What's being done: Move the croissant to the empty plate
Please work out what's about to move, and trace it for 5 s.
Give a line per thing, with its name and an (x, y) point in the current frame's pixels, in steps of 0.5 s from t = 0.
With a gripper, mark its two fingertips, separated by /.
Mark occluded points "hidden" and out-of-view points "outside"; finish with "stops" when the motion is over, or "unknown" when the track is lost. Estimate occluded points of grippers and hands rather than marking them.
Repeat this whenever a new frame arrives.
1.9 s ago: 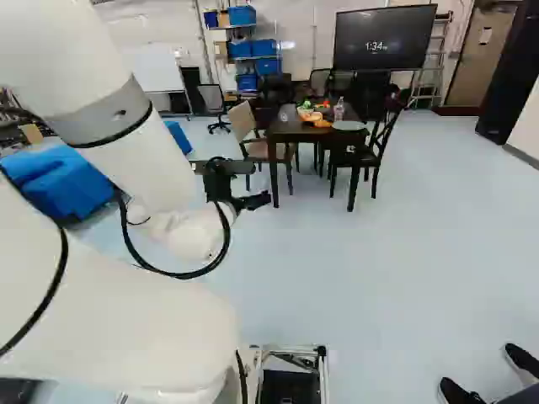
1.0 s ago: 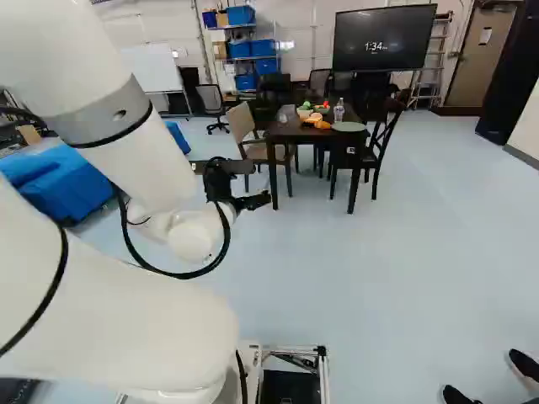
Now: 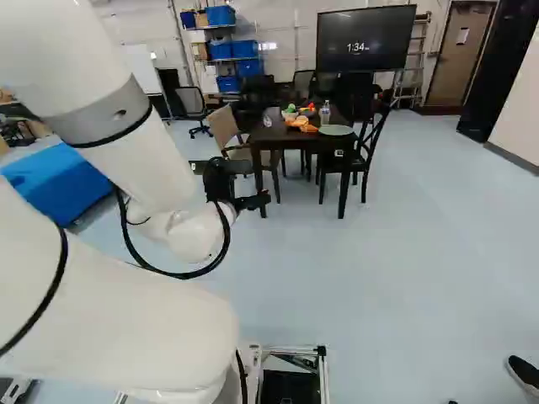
golden-brown croissant: (309, 129) (300, 131) (291, 134) (283, 136) (279, 141) (276, 146) (272, 151) (268, 156) (264, 163) (259, 170) (255, 178)

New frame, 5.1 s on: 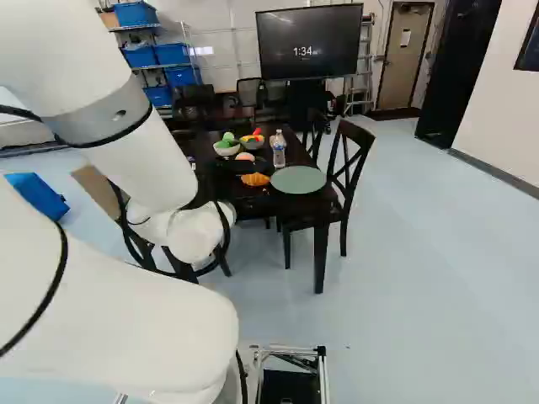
black gripper with orange fingertips: (265, 194)/(270, 199) (265, 194)/(270, 199) (265, 194)/(270, 199) (259, 190)/(269, 194) (246, 182)/(266, 183) (235, 175)/(263, 176) (227, 175)/(262, 173) (223, 178)/(263, 171) (221, 179)/(265, 170) (224, 179)/(267, 169) (227, 180)/(269, 168)

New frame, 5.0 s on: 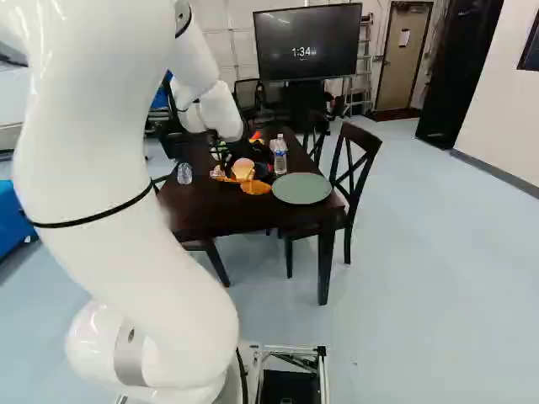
black gripper with orange fingertips: (227, 180)/(269, 168) (232, 182)/(270, 170) (234, 185)/(272, 174) (235, 186)/(273, 175) (235, 184)/(272, 172) (235, 182)/(273, 171) (236, 181)/(273, 169) (237, 182)/(272, 167) (237, 183)/(271, 166) (239, 184)/(269, 164) (241, 186)/(265, 163)

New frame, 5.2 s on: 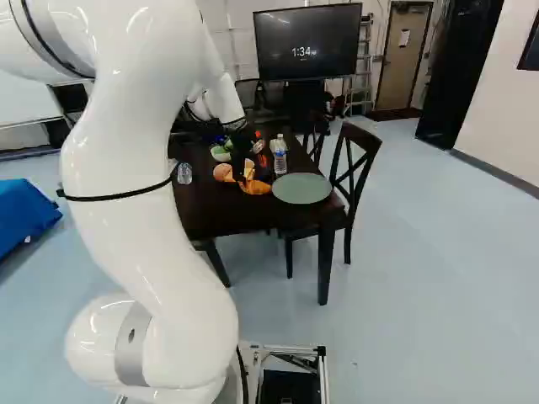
black gripper with orange fingertips: (243, 186)/(264, 162) (248, 187)/(259, 162) (252, 187)/(257, 162) (252, 186)/(257, 162) (250, 184)/(254, 161) (249, 183)/(253, 161) (249, 185)/(253, 162) (249, 187)/(253, 165) (250, 189)/(253, 166) (250, 190)/(253, 167) (252, 195)/(255, 174)

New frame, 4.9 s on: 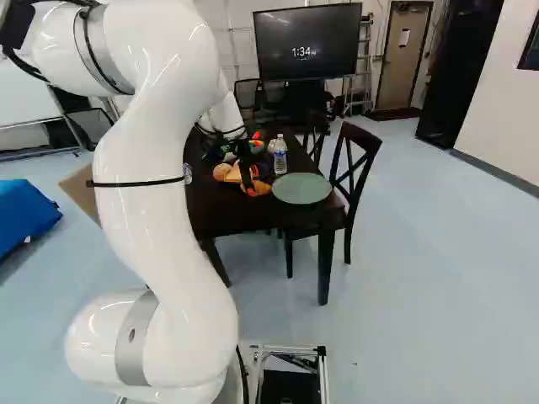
golden-brown croissant: (255, 187) (255, 187) (255, 187) (255, 187) (255, 188) (255, 189) (255, 189) (260, 182) (266, 176) (276, 171) (289, 169)
black gripper with orange fingertips: (252, 195)/(255, 173) (253, 196)/(256, 175) (253, 196)/(256, 175) (253, 195)/(256, 178) (254, 194)/(257, 182) (254, 194)/(257, 183) (254, 194)/(257, 183) (259, 187)/(262, 177) (264, 181)/(268, 170) (274, 176)/(278, 164) (286, 174)/(291, 162)

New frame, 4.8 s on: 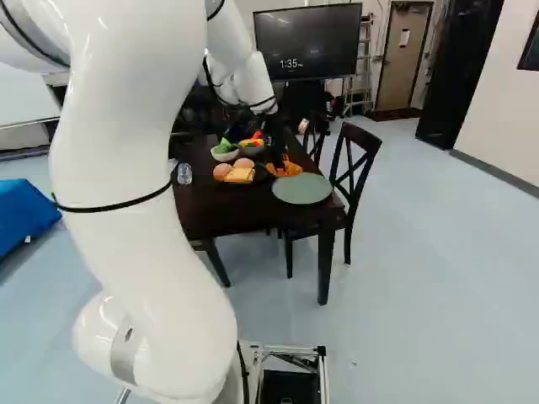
golden-brown croissant: (284, 169) (299, 168) (307, 171) (307, 179) (307, 189) stops
black gripper with orange fingertips: (281, 174)/(286, 162) (295, 173)/(301, 162) (303, 176)/(309, 165) (303, 184)/(309, 173) (302, 192)/(309, 178) (300, 189)/(310, 169) (298, 184)/(309, 160) (289, 179)/(303, 153) (275, 175)/(292, 146) (260, 171)/(281, 139) (239, 165)/(261, 134)

